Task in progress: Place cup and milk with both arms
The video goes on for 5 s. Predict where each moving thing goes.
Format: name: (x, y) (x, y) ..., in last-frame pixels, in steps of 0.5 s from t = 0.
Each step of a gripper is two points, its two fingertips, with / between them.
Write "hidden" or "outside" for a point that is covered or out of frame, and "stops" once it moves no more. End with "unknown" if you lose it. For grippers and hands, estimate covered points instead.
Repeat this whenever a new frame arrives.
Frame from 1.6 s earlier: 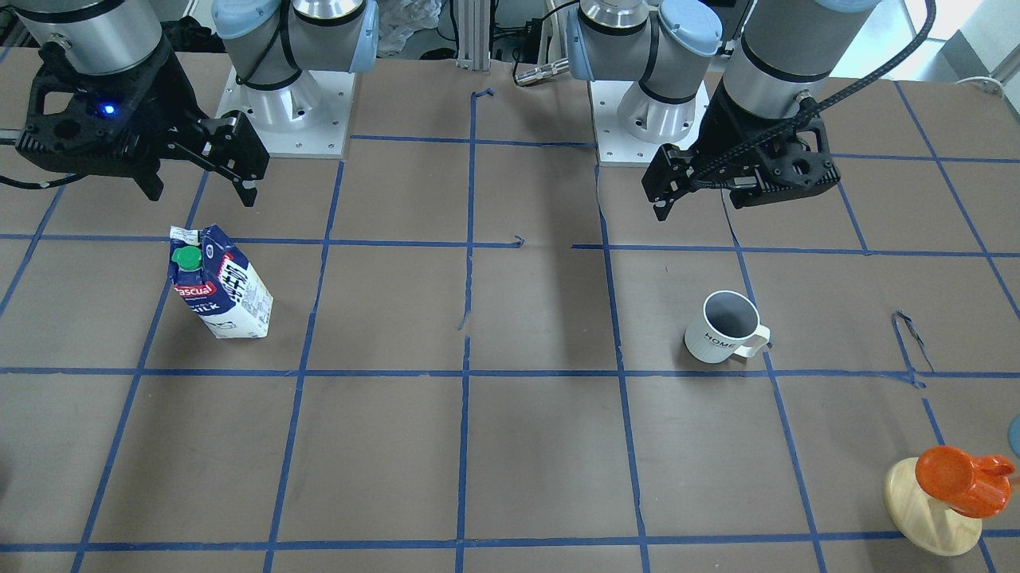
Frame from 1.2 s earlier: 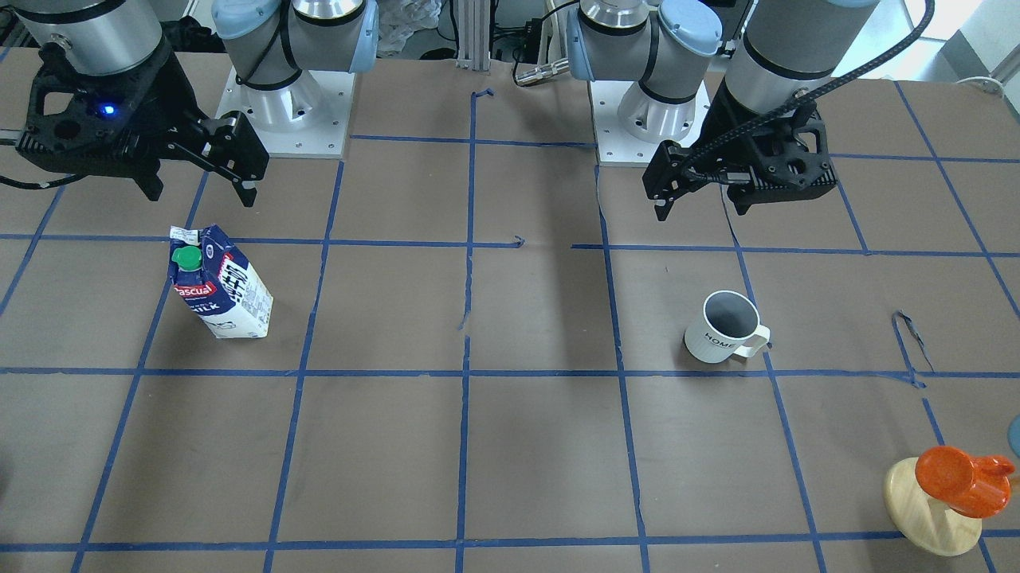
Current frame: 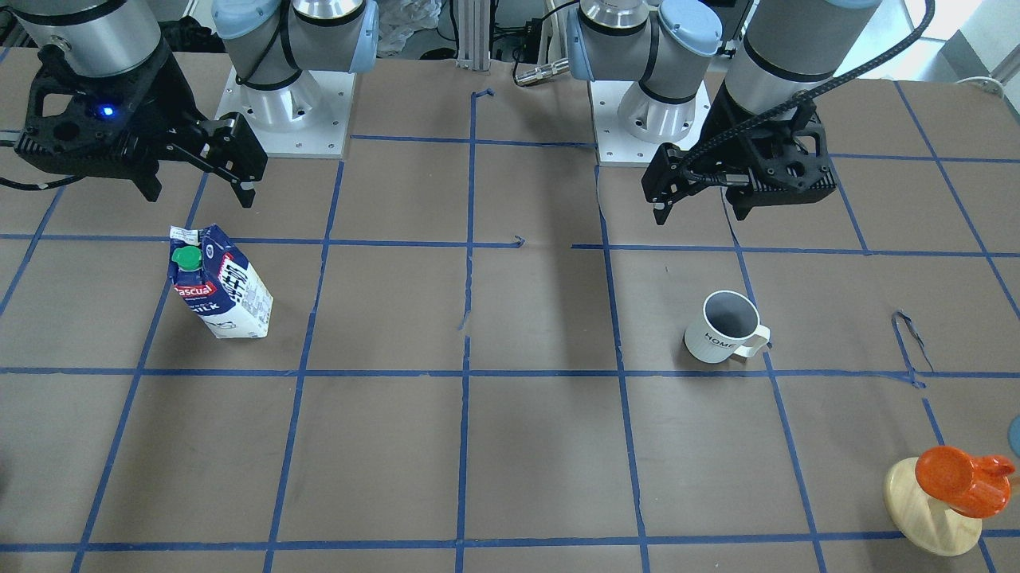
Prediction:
robot's left gripper: (732, 215)/(660, 220) (732, 215)/(660, 220) (731, 216)/(659, 220) (730, 215)/(658, 219) (732, 213)/(660, 217) (731, 212)/(660, 216) (763, 222)/(696, 233) (801, 250)/(746, 267) (790, 289)/(743, 313) (779, 304)/(738, 333) (771, 306)/(733, 334)
robot's right gripper: (244, 201)/(159, 194) (243, 201)/(158, 194) (243, 201)/(158, 194) (243, 199)/(158, 191) (229, 203)/(145, 194) (203, 212)/(121, 202) (196, 222)/(119, 212) (220, 237)/(148, 231) (225, 248)/(154, 247) stops

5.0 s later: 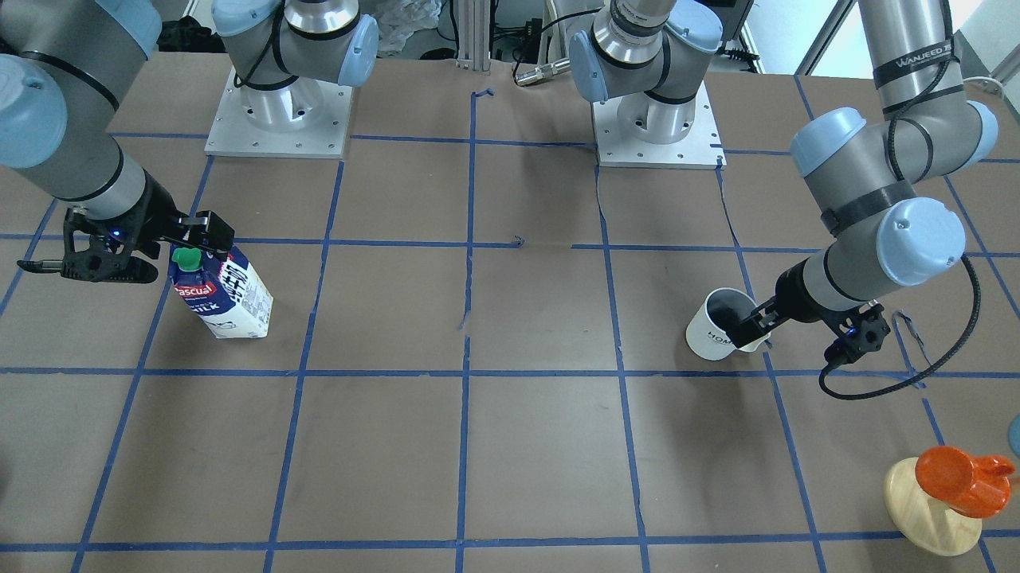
blue and white milk carton: (222, 283) (222, 283) (222, 283) (221, 284) (212, 295) (203, 312) (195, 329) (203, 337) (210, 344) (229, 344) (281, 344)
white mug: (724, 325) (723, 324) (722, 323) (721, 324) (701, 336) (670, 355) (639, 373) (545, 348) (469, 325) stops
robot's left gripper: (771, 306)/(733, 334) (772, 304)/(734, 333) (769, 296)/(732, 324) (753, 294)/(726, 314) (739, 306)/(737, 307) (742, 324)/(741, 326) (658, 343)/(657, 345) (532, 314)/(531, 316) (476, 294)/(475, 296) (472, 276)/(457, 302) (548, 262)/(507, 304)
robot's right gripper: (221, 252)/(158, 249) (221, 257)/(162, 255) (217, 264)/(162, 262) (208, 265)/(178, 264) (201, 267)/(173, 266) (189, 270)/(159, 269) (180, 309)/(148, 309) (203, 327)/(170, 327) (197, 324)/(164, 323) (209, 322)/(176, 322) (283, 316)/(251, 315)

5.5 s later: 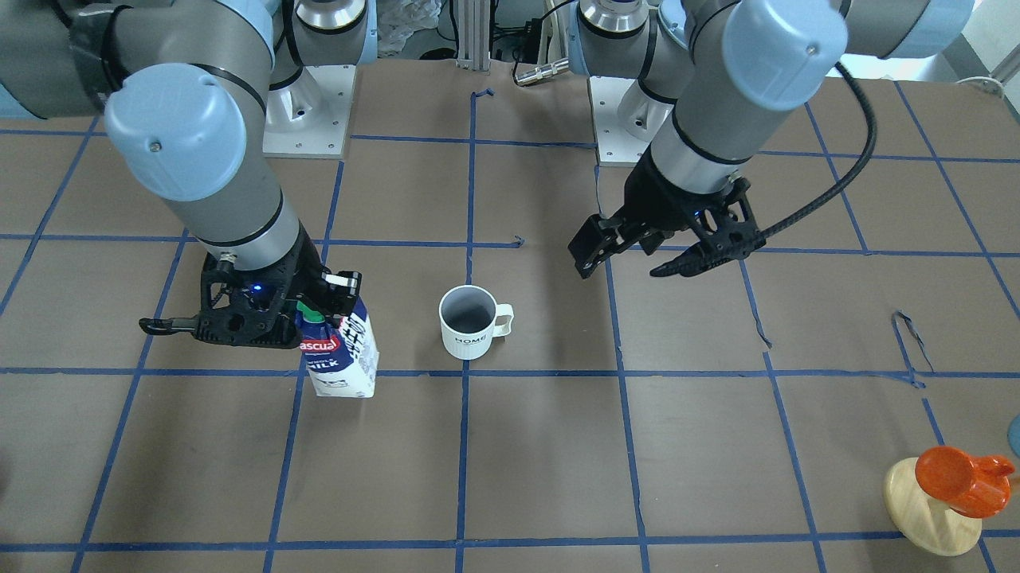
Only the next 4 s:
blue and white milk carton: (338, 345) (368, 342) (397, 338) stops
robot's left gripper: (650, 244)/(590, 264) (708, 210)/(636, 214) (724, 211)/(649, 208) stops
robot's right gripper: (346, 319)/(316, 317) (386, 319)/(358, 316) (405, 308)/(378, 306) (409, 304)/(380, 302) (421, 300)/(354, 295) (372, 297)/(299, 292) (254, 265)/(178, 250) (249, 233)/(171, 217) (291, 219)/(212, 208)

